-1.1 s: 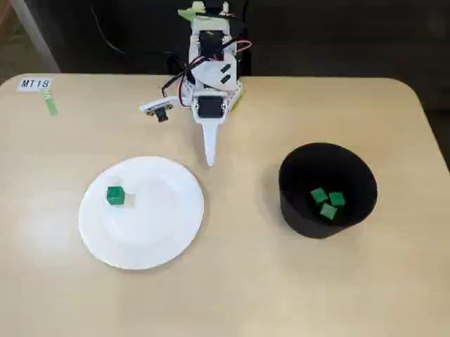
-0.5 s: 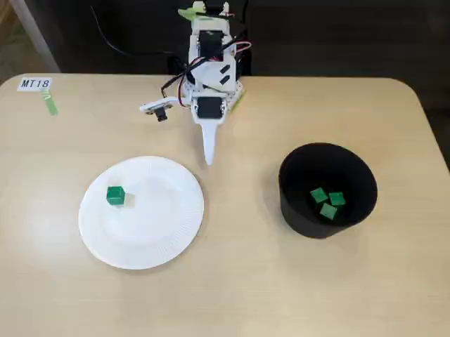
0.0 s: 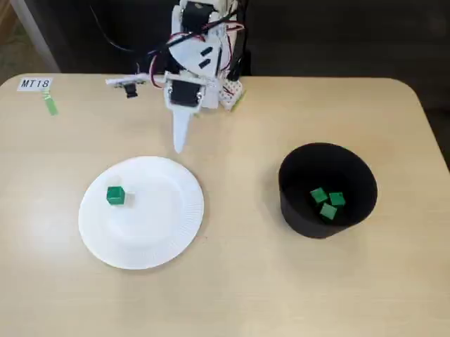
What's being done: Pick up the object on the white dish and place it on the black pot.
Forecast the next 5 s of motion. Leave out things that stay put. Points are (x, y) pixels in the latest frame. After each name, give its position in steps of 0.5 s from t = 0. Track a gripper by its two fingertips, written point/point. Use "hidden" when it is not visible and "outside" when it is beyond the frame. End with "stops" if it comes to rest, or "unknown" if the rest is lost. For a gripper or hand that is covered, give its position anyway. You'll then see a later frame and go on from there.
small green cube: (116, 195) (116, 195) (116, 195) (116, 195) (117, 195) (118, 193) (125, 181) (261, 161) (324, 169) (326, 176) hidden
gripper: (176, 151)/(176, 151) (137, 160)/(137, 160) (112, 170)/(108, 179) (119, 171)/(108, 205) (122, 177)/(111, 211) (118, 190)/(115, 199) (112, 177)/(107, 186) (263, 161)/(268, 167) (326, 167)/(335, 173) (316, 180)/(324, 187) (319, 185)/(343, 204)

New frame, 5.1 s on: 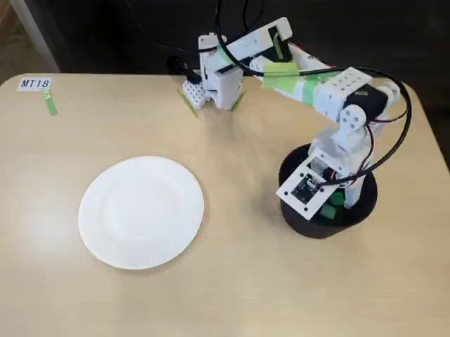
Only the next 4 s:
gripper: (319, 185)/(345, 206) (325, 147)/(325, 147) (220, 20)/(220, 20) (204, 67)/(204, 67) (211, 147)/(211, 147) (215, 163)/(215, 163) stops

